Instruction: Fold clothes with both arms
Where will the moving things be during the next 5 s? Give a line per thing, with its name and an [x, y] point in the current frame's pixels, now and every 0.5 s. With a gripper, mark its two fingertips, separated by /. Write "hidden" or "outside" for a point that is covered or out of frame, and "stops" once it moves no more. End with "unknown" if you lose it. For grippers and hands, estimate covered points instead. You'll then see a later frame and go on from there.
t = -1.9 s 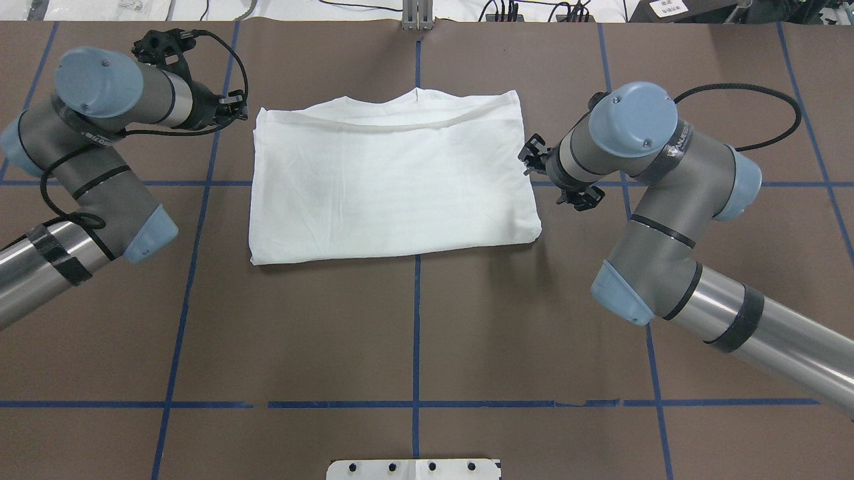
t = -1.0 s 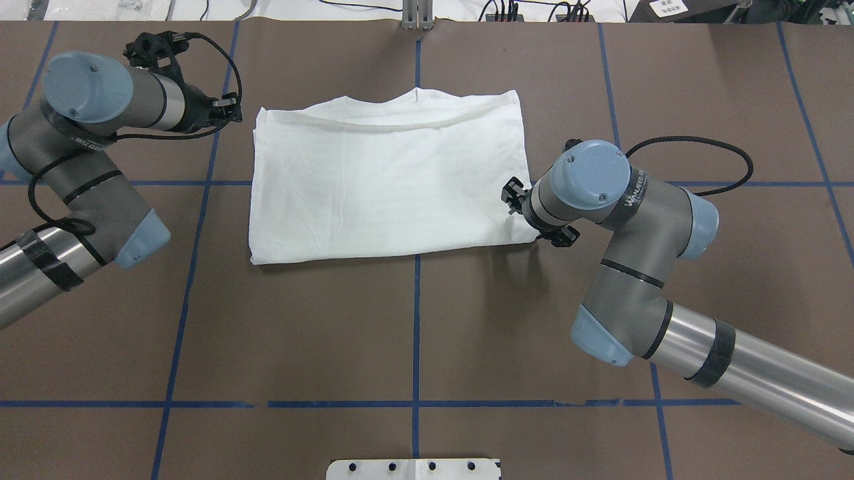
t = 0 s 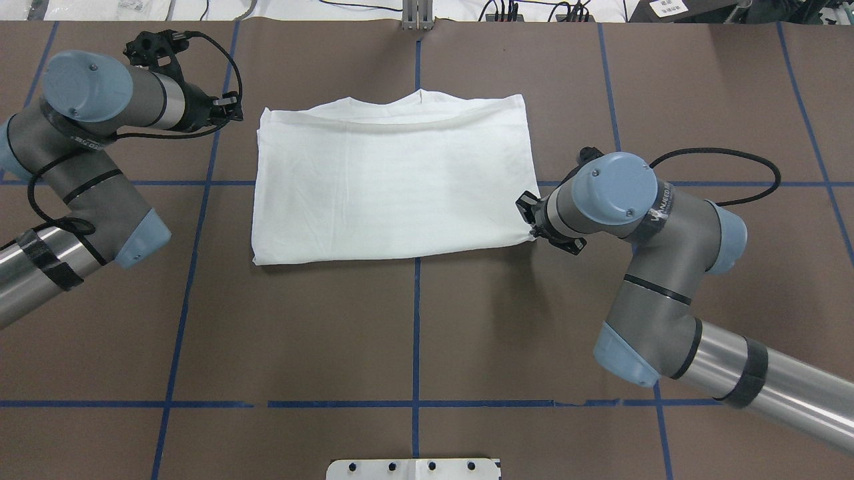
white T-shirt: [395, 180] [437, 227] [466, 287] [467, 292] [467, 292] [464, 290] [454, 282] [431, 261] [417, 239] [415, 224] [413, 224]
robot's left gripper: [224, 121]/[241, 116] [240, 132]/[257, 127] [263, 180]/[282, 172] [283, 255]/[312, 241] [295, 285]/[324, 272] [303, 273]/[311, 270] [293, 235]/[295, 234] [303, 159]/[304, 158] [328, 109]/[329, 108] [345, 92]/[347, 91] [343, 88]/[360, 80]
robot's right gripper: [534, 231]/[534, 232] [554, 317]/[555, 318] [551, 423]/[552, 424] [532, 399]/[575, 431] [531, 319]/[579, 363] [532, 309]/[579, 353] [533, 309]/[580, 353] [531, 304]/[577, 347] [521, 300]/[567, 342] [512, 303]/[558, 344] [475, 303]/[518, 340]

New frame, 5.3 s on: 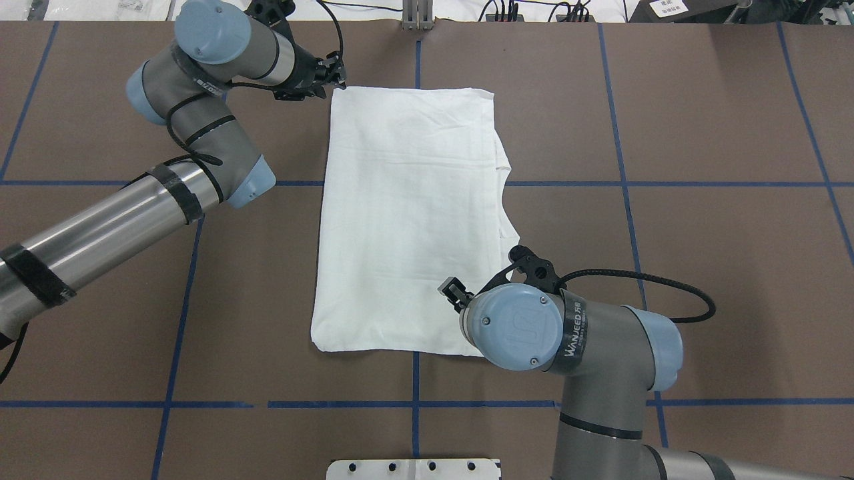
robot's left gripper: [325, 94]/[343, 85] [314, 102]/[332, 93] [313, 103]/[331, 95] [312, 104]/[331, 94] [312, 102]/[332, 92] [310, 102]/[331, 92] [310, 100]/[331, 91] [310, 100]/[331, 90] [306, 103]/[326, 93] stops
robot's right gripper: [456, 300]/[495, 338] [434, 293]/[462, 336] [433, 294]/[460, 337] [437, 299]/[463, 343] [437, 305]/[461, 350] [443, 303]/[466, 348] [448, 297]/[471, 342] [450, 300]/[472, 342] [456, 311]/[467, 335] [463, 321]/[469, 333] [468, 329]/[468, 329]

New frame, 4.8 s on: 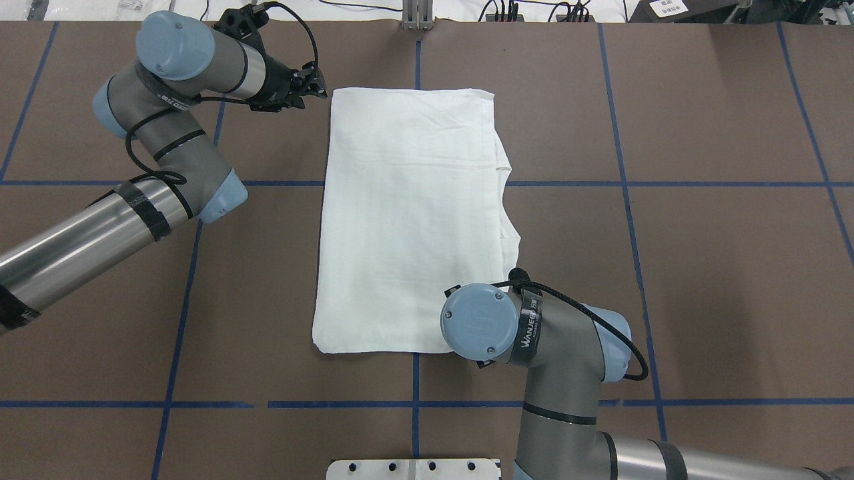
white T-shirt: [414, 225] [415, 227] [415, 229] [420, 242] [424, 248] [424, 249] [424, 249] [424, 249] [424, 258] [424, 281] [424, 270]
robot's left gripper: [304, 104]/[324, 94] [300, 106]/[321, 97] [304, 124]/[325, 111] [314, 211]/[337, 191] [322, 312]/[350, 290] [324, 356]/[352, 334] [323, 374]/[352, 351] [322, 378]/[345, 360] [337, 370]/[338, 369] [345, 394]/[346, 393] [340, 315]/[341, 314]
robot's right gripper: [466, 325]/[468, 330] [469, 330]/[469, 331] [470, 331]/[471, 332] [474, 349]/[475, 350] [482, 352]/[482, 353] [482, 354]/[482, 355] [480, 354]/[480, 355] [479, 354]/[479, 355] [480, 354]/[480, 355] [492, 372]/[493, 373] [499, 332]/[499, 333]

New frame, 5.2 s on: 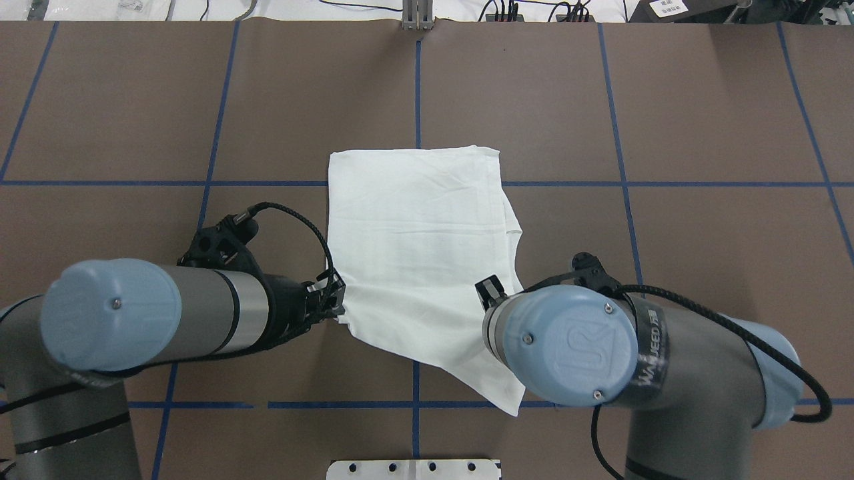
white T-shirt: [424, 263] [423, 242] [421, 213] [419, 196] stops
robot's left gripper: [338, 280]/[339, 280] [332, 191]/[333, 191] [335, 146]/[336, 146] [331, 129]/[336, 126] [295, 95]/[318, 83] [270, 94]/[293, 84] [239, 104]/[263, 94] [230, 109]/[254, 98] stops
robot's right gripper: [492, 298]/[493, 299] [473, 191]/[473, 192] [463, 131]/[464, 131] [462, 118]/[465, 121] [499, 75]/[526, 95] [515, 87]/[556, 114] [459, 139]/[499, 170] [406, 187]/[452, 209] [400, 218]/[435, 248] [413, 208]/[441, 239] [426, 200]/[453, 229]

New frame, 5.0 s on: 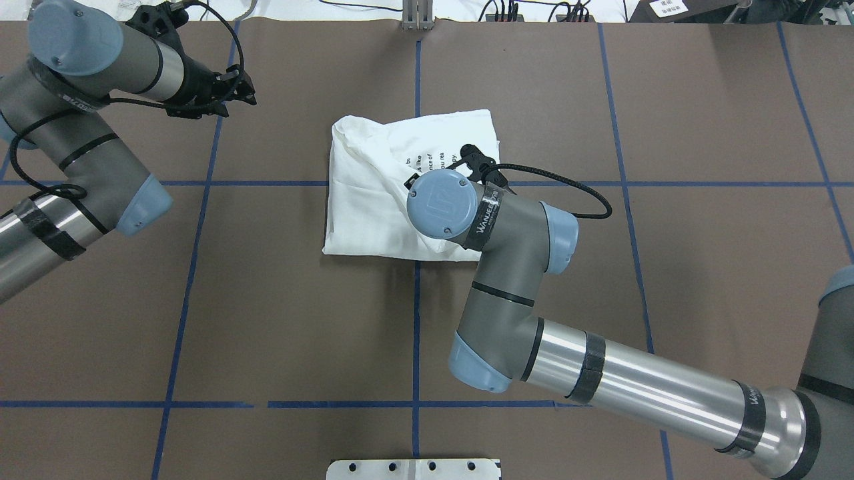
robot's right gripper: [426, 200]/[453, 229] [435, 206]/[450, 221] [452, 192]/[452, 192] [473, 148]/[473, 149] [477, 124]/[478, 125] [481, 97]/[500, 111] [466, 88]/[493, 109] [460, 97]/[491, 119] [475, 129]/[504, 152] [471, 156]/[496, 177] [483, 163]/[484, 164]

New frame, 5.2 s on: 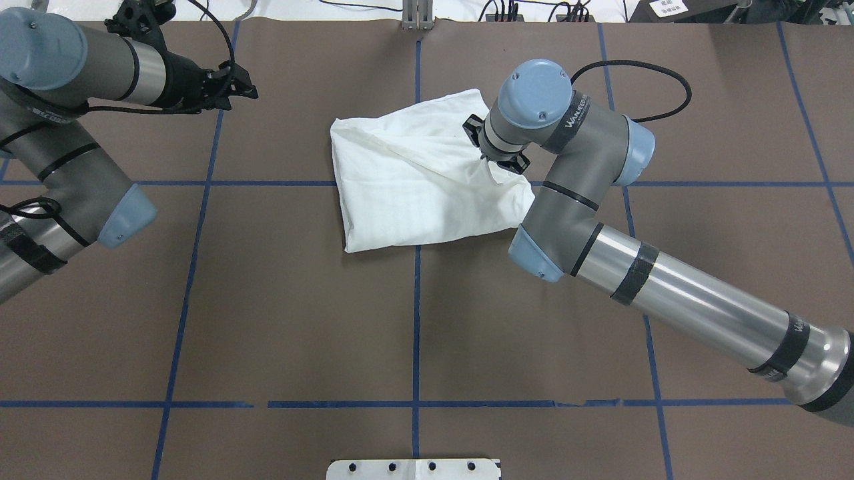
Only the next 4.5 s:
robot's left gripper: [231, 104]/[255, 93] [231, 104]/[256, 93] [230, 104]/[256, 93] [230, 104]/[255, 93] [220, 108]/[246, 102] [140, 102]/[166, 108] [22, 96]/[58, 112] outside outside outside
robot's right gripper: [486, 156]/[487, 156] [493, 110]/[494, 111] [492, 88]/[494, 90] [498, 72]/[523, 90] [558, 61]/[599, 80] [667, 102]/[712, 111] [754, 136]/[798, 140] [787, 186]/[831, 187] [830, 187]/outside outside

